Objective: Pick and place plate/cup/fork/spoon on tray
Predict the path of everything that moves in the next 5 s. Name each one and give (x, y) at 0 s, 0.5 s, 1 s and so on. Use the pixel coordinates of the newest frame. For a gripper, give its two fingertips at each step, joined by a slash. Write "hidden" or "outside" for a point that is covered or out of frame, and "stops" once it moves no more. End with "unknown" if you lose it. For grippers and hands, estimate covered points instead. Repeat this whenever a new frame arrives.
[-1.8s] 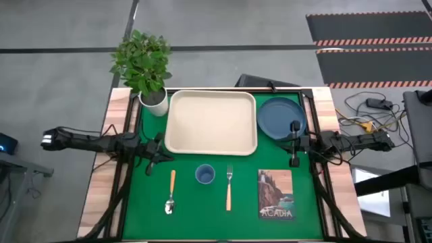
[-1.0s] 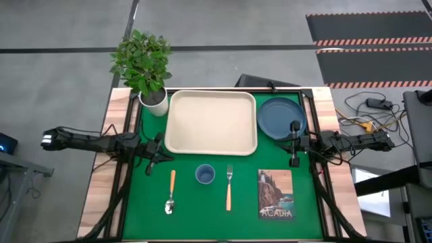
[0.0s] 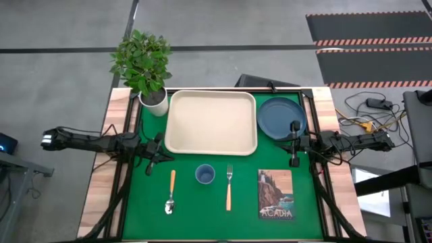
robot's left gripper: (175, 159)/(175, 159) (175, 159)/(175, 159) (175, 159)/(175, 159) (175, 157)/(175, 157) (161, 143)/(161, 143) (150, 136)/(150, 136) (161, 134)/(161, 134) (165, 128)/(165, 128) stops
robot's right gripper: (271, 145)/(271, 143) (271, 145)/(271, 143) (271, 145)/(271, 143) (271, 145)/(271, 143) (271, 144)/(271, 143) (273, 135)/(272, 134) (265, 129)/(265, 127) (267, 125)/(268, 123) (265, 127)/(265, 125) (263, 132)/(264, 129) (264, 137)/(266, 130)

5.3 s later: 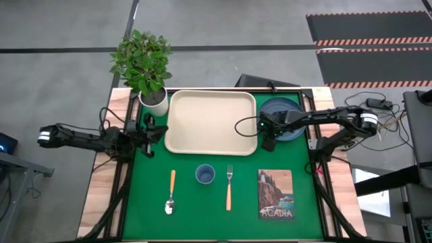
blue plate: (281, 119) (278, 115) (270, 104) (244, 100) (215, 110) (206, 116) (205, 117) stops
robot's right gripper: (265, 137)/(266, 133) (267, 132)/(267, 132) (266, 118)/(266, 118) (238, 122)/(238, 122) (214, 129)/(214, 129) (206, 135)/(206, 135) (206, 137)/(206, 137) (206, 138)/(205, 133) (222, 126)/(222, 123) (231, 120)/(231, 120) (227, 119)/(227, 119)

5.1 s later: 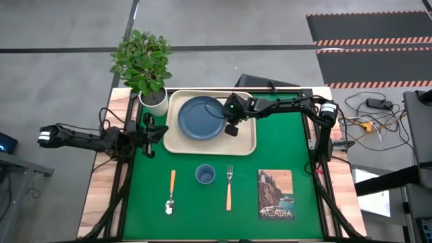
blue plate: (202, 118) (201, 118) (194, 117) stops
robot's right gripper: (225, 118)/(225, 118) (229, 120)/(229, 120) (217, 123)/(217, 123) (220, 126)/(220, 126) (228, 152)/(228, 152) (244, 161)/(244, 161) (245, 158)/(245, 158) (245, 158)/(245, 158) (244, 159)/(245, 155) stops

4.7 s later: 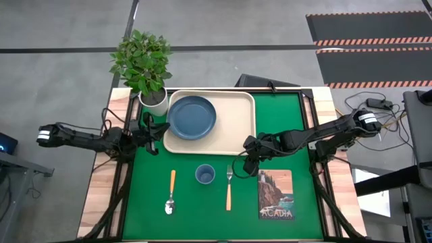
blue cup: (205, 174) (205, 174) (205, 174) (205, 174) (205, 174) (205, 174) (205, 174) (206, 173) (208, 170) (216, 159) hidden
robot's right gripper: (243, 160)/(246, 154) (242, 163)/(245, 157) (247, 167)/(251, 162) (254, 165)/(259, 160) (225, 171)/(225, 163) (212, 179)/(210, 171) (208, 185)/(205, 177) (208, 184)/(206, 179) (208, 181)/(208, 181) (216, 169)/(216, 169) (222, 149)/(222, 149)

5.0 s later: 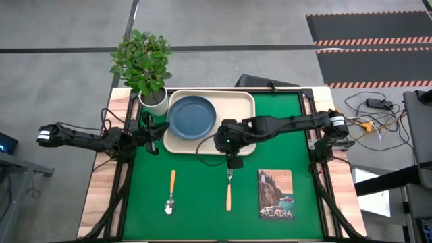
robot's left gripper: (168, 123)/(168, 123) (168, 123)/(168, 123) (168, 123)/(168, 123) (168, 123)/(168, 123) (168, 123)/(168, 123) (168, 123)/(168, 123) (168, 123)/(168, 123) (174, 132)/(174, 132) (185, 147)/(185, 147) (194, 180)/(194, 180) (189, 183)/(189, 183)
robot's right gripper: (222, 149)/(222, 149) (223, 139)/(223, 139) (227, 113)/(227, 113) (227, 100)/(227, 100) (223, 100)/(224, 99) (221, 103)/(223, 98) (220, 103)/(223, 98) (223, 142)/(223, 136) (229, 151)/(228, 146) (232, 151)/(232, 147) (232, 151)/(232, 148)

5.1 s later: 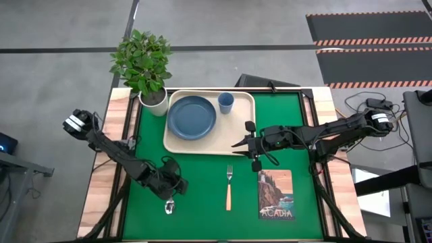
robot's left gripper: (187, 182)/(187, 182) (186, 182)/(186, 182) (182, 182)/(182, 182) (179, 181)/(179, 181) (170, 184)/(170, 184) (172, 184)/(172, 184) (171, 188)/(173, 189) (169, 187)/(175, 188) (171, 187)/(173, 188) (177, 193)/(178, 194) (181, 195)/(181, 196)

